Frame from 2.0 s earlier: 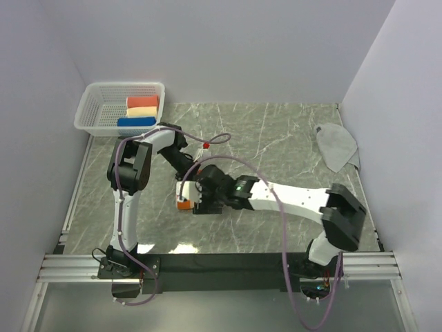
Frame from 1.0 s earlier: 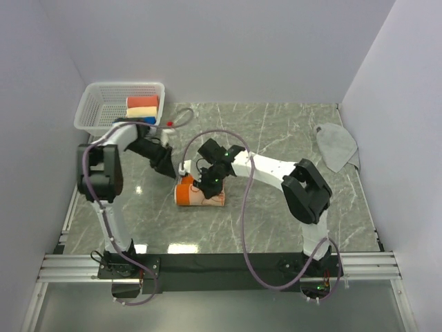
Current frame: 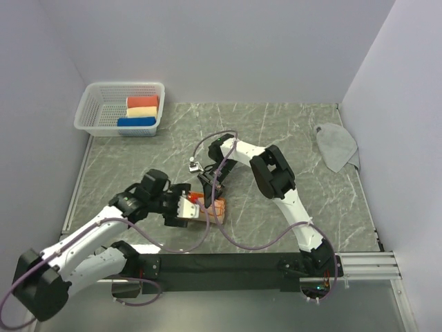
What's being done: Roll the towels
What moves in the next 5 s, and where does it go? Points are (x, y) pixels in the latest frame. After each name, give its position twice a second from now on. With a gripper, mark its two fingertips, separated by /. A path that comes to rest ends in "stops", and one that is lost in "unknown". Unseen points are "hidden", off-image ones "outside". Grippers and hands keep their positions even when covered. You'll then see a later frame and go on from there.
orange and white DORA towel: (200, 207) (202, 203) (204, 200) (206, 197) (203, 196) (201, 195) (198, 194) stops
robot's left gripper: (189, 194)/(188, 218) (199, 205)/(199, 210) (200, 198)/(200, 201) (200, 195)/(200, 197) (200, 194)/(200, 196) (186, 186)/(188, 192) (150, 161)/(161, 176) (175, 181)/(178, 205) (192, 185)/(192, 209) (197, 182)/(196, 202) (195, 184)/(194, 198)
robot's right gripper: (206, 209)/(207, 209) (211, 204)/(213, 204) (241, 169)/(245, 164) (228, 197)/(232, 184) (217, 197)/(220, 184) (212, 197)/(213, 189) (212, 194)/(213, 188) (212, 194)/(213, 188) (211, 193)/(213, 187) (211, 191)/(212, 187) (210, 188)/(212, 186)

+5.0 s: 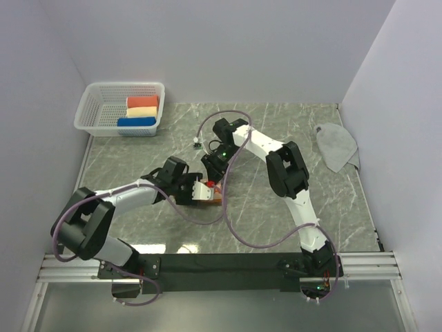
orange and white DORA towel: (198, 193) (197, 192) (155, 126) (111, 90) (106, 103) (107, 108) stops
grey panda towel: (337, 146) (337, 146) (337, 146) (337, 146) (337, 146) (337, 146) (337, 146) (337, 146) (333, 146) (316, 147) (298, 148)
robot's left gripper: (195, 183)/(194, 199) (192, 185)/(193, 197) (152, 126)/(160, 131) (106, 91)/(117, 93) (100, 108)/(111, 109) (101, 116)/(111, 117) (95, 109)/(115, 110) (83, 67)/(109, 74) (110, 94)/(134, 102) (112, 95)/(135, 101) (121, 113)/(142, 119)
robot's right gripper: (210, 189)/(212, 186) (217, 177)/(224, 173) (250, 152)/(261, 148) (248, 161)/(259, 158) (248, 171)/(259, 169) (248, 171)/(259, 169) (249, 168)/(261, 165) (282, 149)/(300, 143) (320, 158)/(337, 157) (327, 163)/(333, 163) (299, 162)/(299, 162)

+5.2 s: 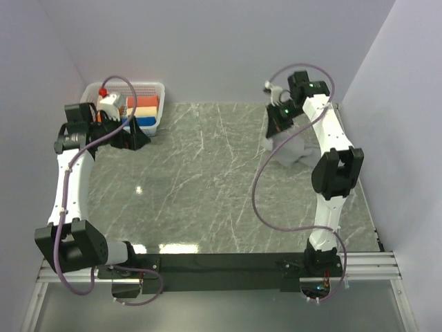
grey panda towel: (291, 149) (275, 153) (275, 149) (260, 148) (244, 146) (233, 158) (230, 179) (232, 180) (236, 181) stops
robot's left gripper: (132, 135)/(150, 139) (150, 154)/(162, 159) (197, 160)/(210, 168) (249, 164)/(262, 173) (258, 162)/(258, 162) (200, 143)/(200, 143) (180, 174)/(186, 180) (170, 180)/(176, 186) (168, 167)/(174, 173) (165, 166)/(173, 172) (160, 164)/(168, 169)
robot's right gripper: (268, 137)/(268, 137) (244, 148)/(244, 148) (281, 127)/(281, 127) (284, 121)/(284, 121) (286, 121)/(286, 121) (292, 150)/(292, 150) (283, 179)/(283, 179) (280, 189)/(287, 178) (271, 156)/(280, 150) (262, 163)/(268, 159) (263, 160)/(263, 160)

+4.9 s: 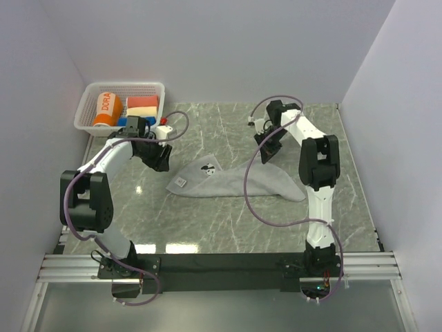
grey panda towel: (237, 180) (234, 186) (230, 194) (226, 202) (218, 199) (210, 195) (206, 193) stops
robot's left gripper: (161, 164)/(169, 169) (161, 160)/(168, 164) (189, 157)/(194, 160) (194, 171)/(196, 172) (159, 184)/(165, 186) (140, 155)/(160, 165) (139, 161)/(152, 166) (151, 177)/(159, 178) (151, 170)/(157, 171) stops
robot's right gripper: (263, 163)/(263, 163) (250, 213)/(250, 213) (267, 211)/(267, 209) (265, 208)/(265, 208) (248, 174)/(250, 171) (261, 164)/(266, 161) (235, 179)/(239, 176) (230, 178)/(234, 174) (222, 187)/(227, 183) (221, 186)/(226, 182) (223, 184)/(226, 181)

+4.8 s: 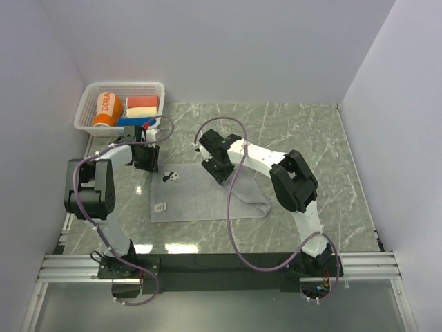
grey panda towel: (206, 193) (206, 193) (206, 192) (207, 192) (208, 191) (207, 173) (206, 150) (208, 168) (210, 184) (209, 174) (209, 186)
robot's left gripper: (152, 169)/(158, 170) (152, 168)/(159, 170) (154, 166)/(161, 168) (157, 163)/(162, 164) (161, 164)/(161, 164) (152, 144)/(152, 144) (132, 124)/(132, 124) (129, 139)/(129, 139) (143, 154)/(143, 154) (144, 145)/(144, 145) (145, 178)/(145, 178)
robot's right gripper: (220, 183)/(224, 179) (224, 182)/(224, 182) (229, 175)/(229, 175) (231, 175)/(231, 175) (242, 164)/(242, 164) (266, 151)/(266, 151) (283, 143)/(283, 143) (292, 156)/(292, 156) (273, 159)/(273, 159) (270, 145)/(270, 145) (275, 170)/(275, 170)

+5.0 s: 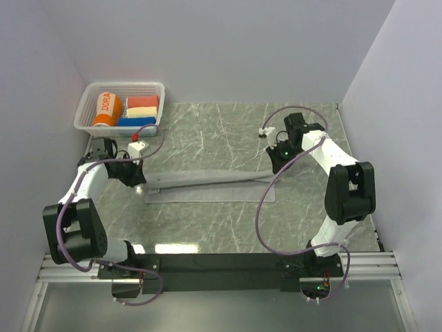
robot's left gripper: (145, 181)/(145, 181) (145, 190)/(145, 190) (142, 167)/(142, 167) (141, 153)/(141, 153) (140, 170)/(140, 170) (142, 184)/(142, 184) (139, 187)/(144, 192) (139, 183)/(144, 186) (139, 178)/(145, 179) (138, 196)/(143, 196) (143, 199)/(143, 199)
robot's right gripper: (275, 172)/(275, 172) (272, 183)/(272, 183) (271, 162)/(271, 162) (270, 148)/(270, 148) (272, 169)/(272, 169) (271, 185)/(271, 185) (271, 189)/(273, 184) (268, 186)/(271, 183) (269, 180)/(273, 179) stops

